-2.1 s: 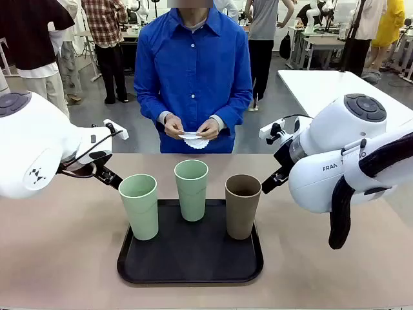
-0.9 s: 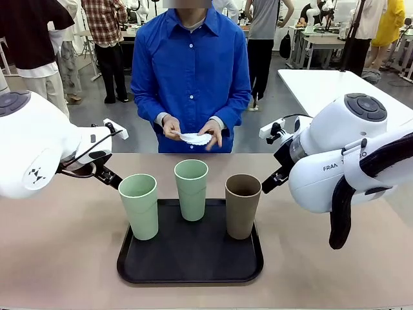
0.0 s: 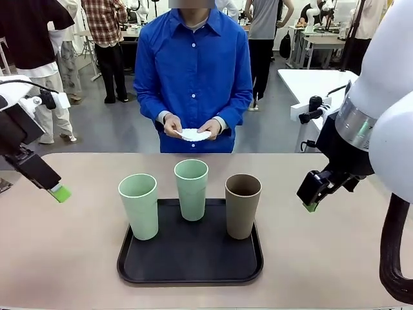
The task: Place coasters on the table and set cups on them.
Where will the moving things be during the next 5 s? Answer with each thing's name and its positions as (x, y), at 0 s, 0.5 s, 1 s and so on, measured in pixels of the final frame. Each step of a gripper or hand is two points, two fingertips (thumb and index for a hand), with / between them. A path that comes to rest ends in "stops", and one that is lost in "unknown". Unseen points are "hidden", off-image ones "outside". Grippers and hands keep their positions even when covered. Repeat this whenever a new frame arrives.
white paper coaster: (196, 135) (196, 133) (196, 132) (196, 132) (195, 132) (194, 132) (195, 132) (196, 149) (197, 170) (198, 175) (199, 176)
white paper coaster: (190, 134) (190, 133) (191, 132) (191, 132) (190, 132) (189, 132) (190, 130) (188, 126) (188, 123) (185, 124) (181, 127)
hand on the left: (181, 132)/(183, 136) (181, 130)/(183, 135) (183, 129)/(184, 134) (182, 129)/(184, 134) (183, 130)/(184, 135) (183, 130)/(185, 135) (183, 127)/(186, 133) (181, 123)/(189, 131) (180, 119)/(189, 127) (177, 121)/(186, 128) (175, 124)/(182, 130)
hand on the right: (197, 131)/(203, 136) (197, 130)/(203, 135) (198, 129)/(203, 134) (199, 129)/(203, 134) (198, 129)/(200, 135) (200, 129)/(201, 134) (204, 129)/(203, 134) (206, 146)/(206, 152) (205, 163)/(210, 171) (200, 155)/(204, 163) (191, 137)/(191, 143)
robot's left gripper: (66, 199)/(49, 186) (71, 191)/(56, 184) (18, 135)/(30, 161) outside/(1, 163) outside outside stops
robot's right gripper: (344, 189)/(307, 206) (338, 184)/(302, 200) (353, 143)/(330, 123) (381, 172)/(372, 135) (407, 201)/(400, 164) outside/(408, 169) stops

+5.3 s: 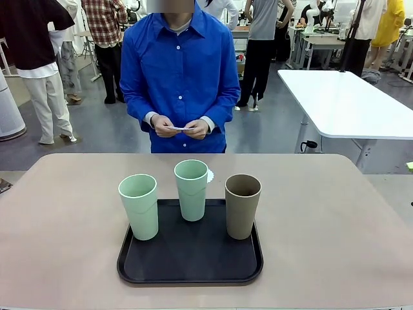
white paper coaster: (179, 129) (183, 129) (188, 129) (193, 128) (196, 126) (193, 125) (191, 125) stops
hand on the left: (173, 127)/(179, 131) (178, 127)/(183, 132) (183, 127)/(186, 132) (188, 126)/(190, 131) (191, 124)/(194, 130) (189, 124)/(191, 129) (187, 123)/(189, 129) stops
hand on the right: (185, 127)/(183, 131) (190, 127)/(187, 131) (195, 127)/(192, 132) (199, 126)/(197, 131) (203, 125)/(199, 130) (199, 125)/(196, 129) (196, 124)/(193, 129) stops
robot's right gripper: outside/(407, 169) outside/(407, 169) outside/(407, 169) (407, 198)/(401, 163) (348, 163)/(339, 156) (333, 136)/(328, 145) (332, 135)/(328, 144) (322, 137)/(327, 150) (310, 159)/(316, 175) (311, 159)/(317, 176) (297, 176)/(314, 200)

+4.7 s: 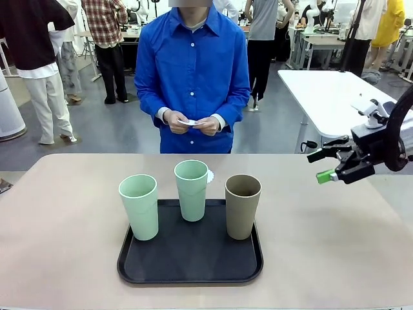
robot's right gripper: (308, 161)/(317, 180) (295, 183)/(311, 208) (283, 190)/(291, 211) (277, 194)/(286, 216) (277, 194)/(286, 216) (265, 203)/(273, 225) (258, 199)/(263, 220) (255, 195)/(262, 217) (249, 199)/(256, 222) (244, 201)/(252, 224) (238, 200)/(246, 223)

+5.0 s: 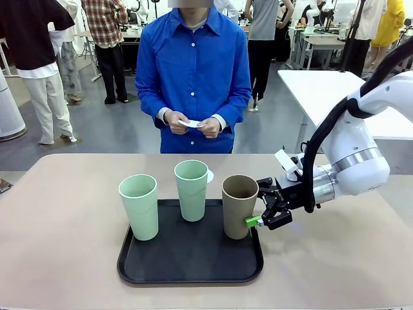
brown cup: (239, 206) (238, 206) (237, 205) (237, 206) (234, 192) (225, 158) (221, 143) (224, 121) (232, 108) stops
robot's right gripper: (238, 200)/(246, 223) (235, 200)/(243, 223) (230, 200)/(238, 222) (227, 208)/(230, 217) (226, 195)/(231, 213) (215, 147)/(217, 163) (213, 142)/(215, 159) (216, 120)/(217, 136) (226, 108)/(225, 119) stops

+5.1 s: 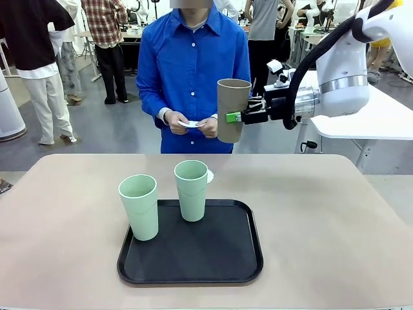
brown cup: (232, 110) (223, 120) (213, 128) (211, 130) (208, 136) (203, 145) (203, 145) (202, 148) (201, 151) (200, 153) (200, 156)
robot's right gripper: (227, 110)/(226, 118) (218, 120)/(217, 129) (208, 126)/(207, 136) (207, 129)/(206, 139) (205, 135)/(204, 145) (199, 142)/(198, 152) (200, 141)/(198, 151) (199, 143)/(198, 153) (197, 148)/(197, 159) (196, 152)/(196, 162) (198, 152)/(197, 164)

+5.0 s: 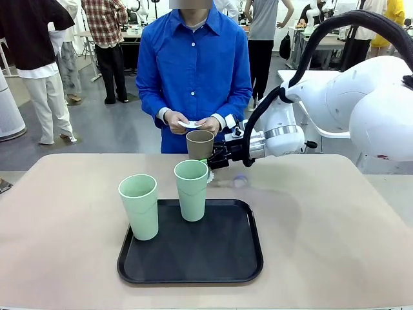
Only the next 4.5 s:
robot's right gripper: (198, 152)/(197, 164) (198, 152)/(198, 164) (200, 152)/(200, 163) (202, 152)/(201, 163) (203, 153)/(203, 164) (207, 153)/(207, 163) (217, 150)/(217, 161) (242, 150)/(237, 159) (260, 142)/(248, 150) (258, 146)/(241, 157)

